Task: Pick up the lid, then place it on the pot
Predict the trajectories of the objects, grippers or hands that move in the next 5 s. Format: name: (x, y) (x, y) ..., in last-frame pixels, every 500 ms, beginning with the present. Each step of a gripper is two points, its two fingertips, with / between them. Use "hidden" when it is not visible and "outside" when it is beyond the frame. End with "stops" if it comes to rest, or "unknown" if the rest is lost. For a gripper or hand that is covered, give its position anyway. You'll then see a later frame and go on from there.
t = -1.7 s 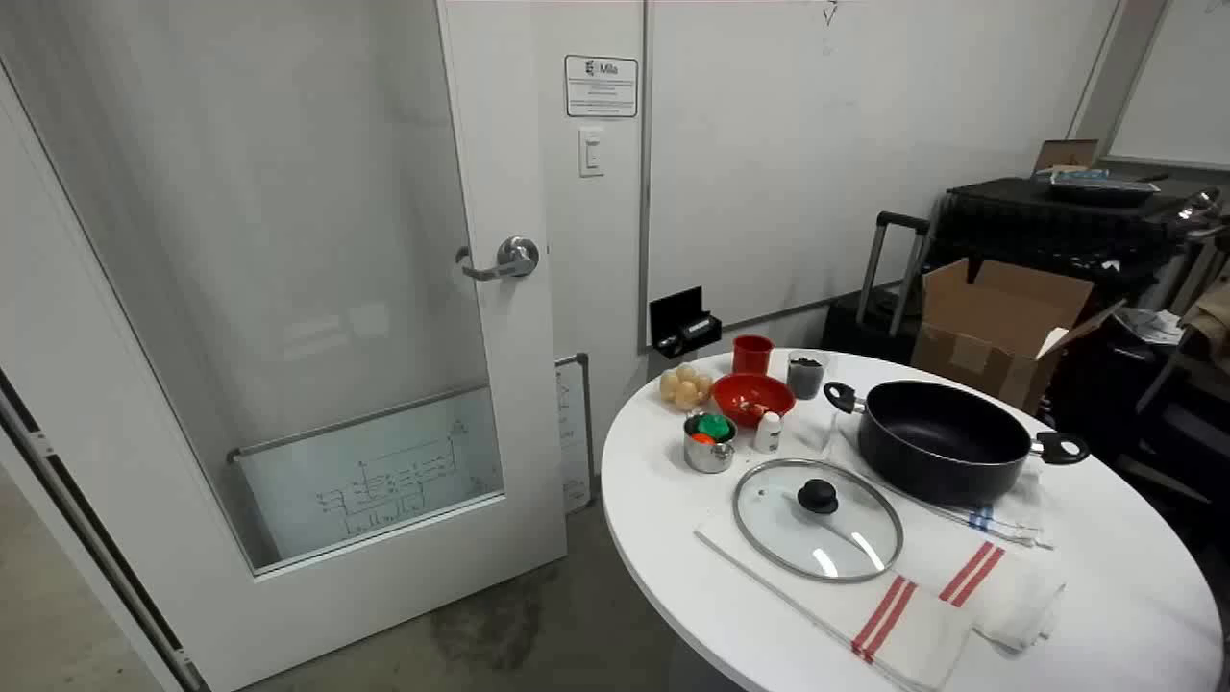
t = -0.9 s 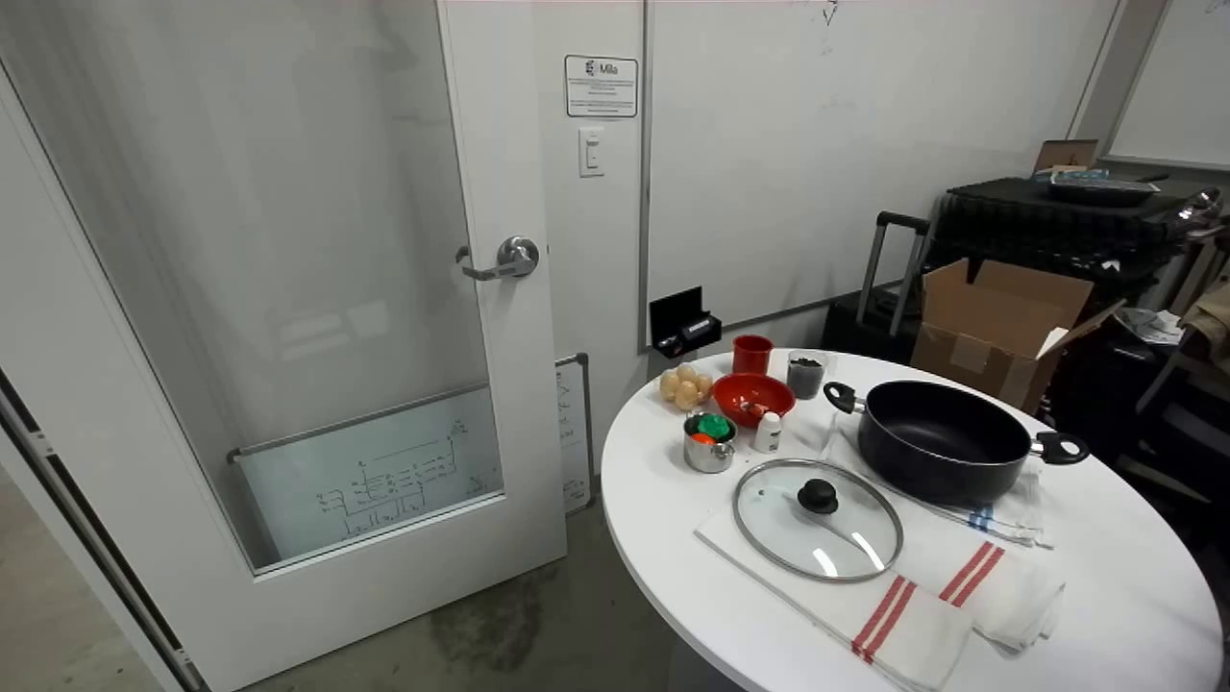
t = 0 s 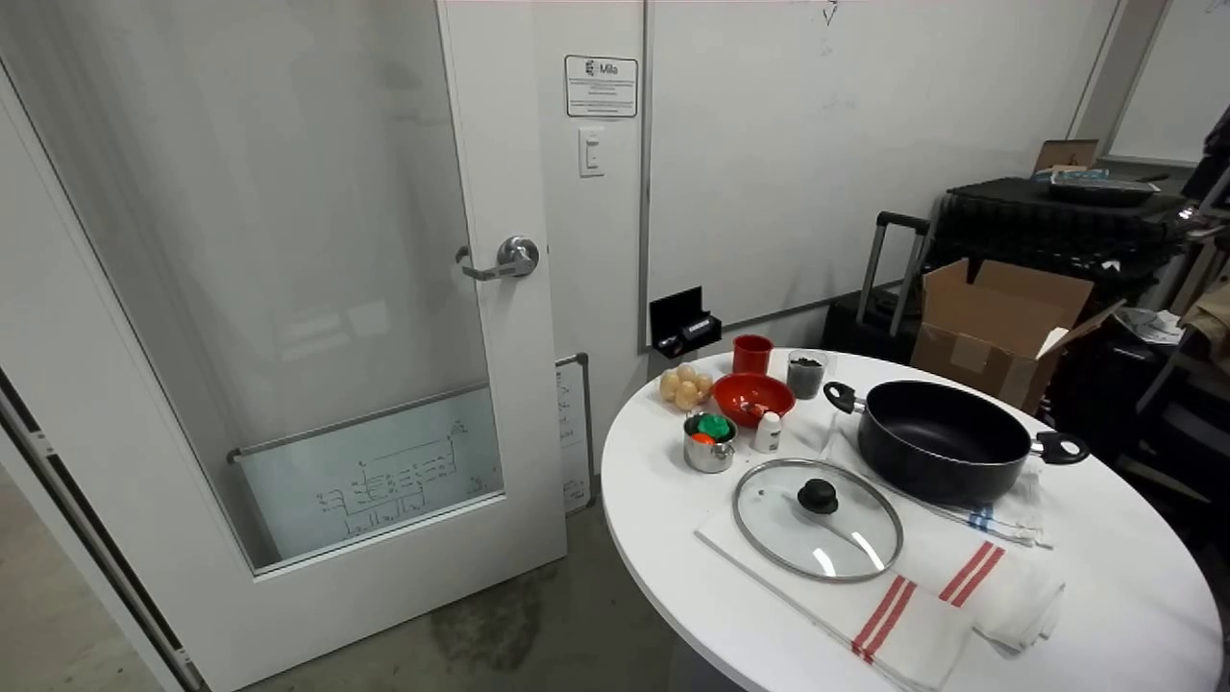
gripper: (1188, 196)/(1207, 213) (1079, 272)/(1106, 290) (971, 330)/(993, 351) (902, 377)/(922, 404) (854, 414)/(871, 445) (823, 436)/(839, 470) (818, 459)/(835, 495) (813, 471)/(830, 507) (811, 481)/(825, 510) (811, 486)/(820, 505) (802, 479)/(812, 498)

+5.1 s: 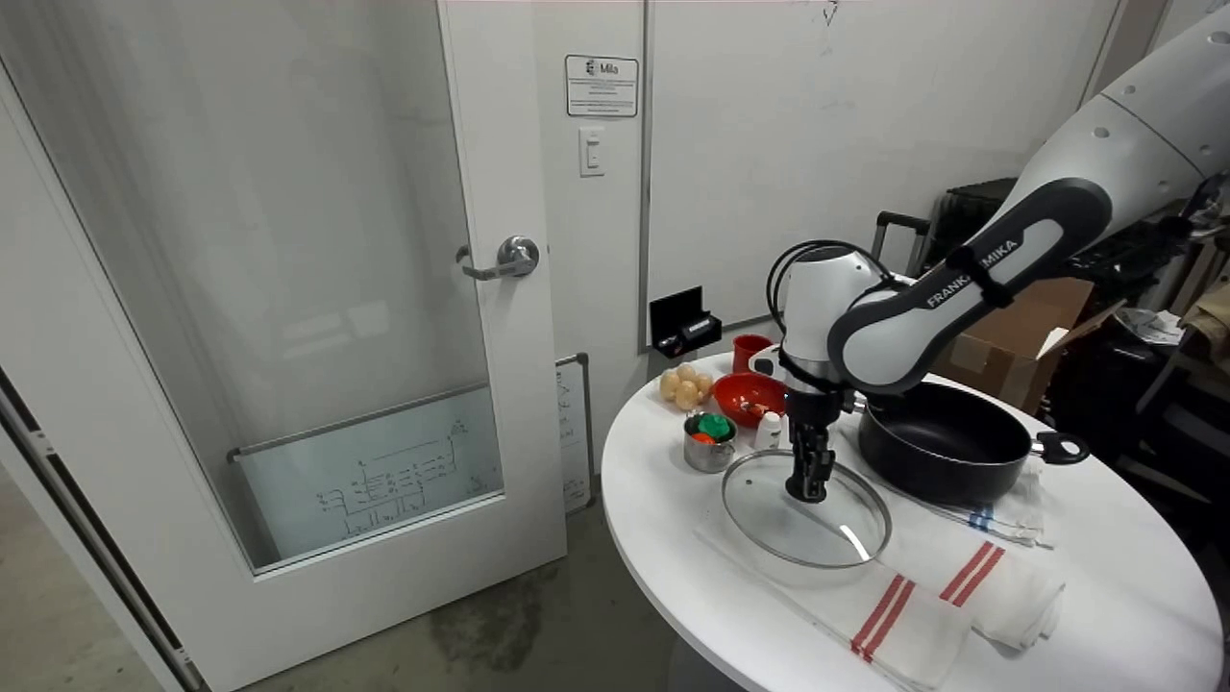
glass lid with black knob: (807, 506) (810, 473) (827, 445) (844, 417) (873, 399) (903, 394) (931, 396) (947, 398) (954, 407) stops
gripper: (800, 476)/(810, 495) (802, 444)/(812, 462) (815, 422)/(826, 439) (839, 389)/(846, 403) (871, 371)/(875, 382) (902, 369)/(903, 379) (934, 373)/(933, 383) (949, 374)/(945, 383) (955, 383)/(950, 392) stops

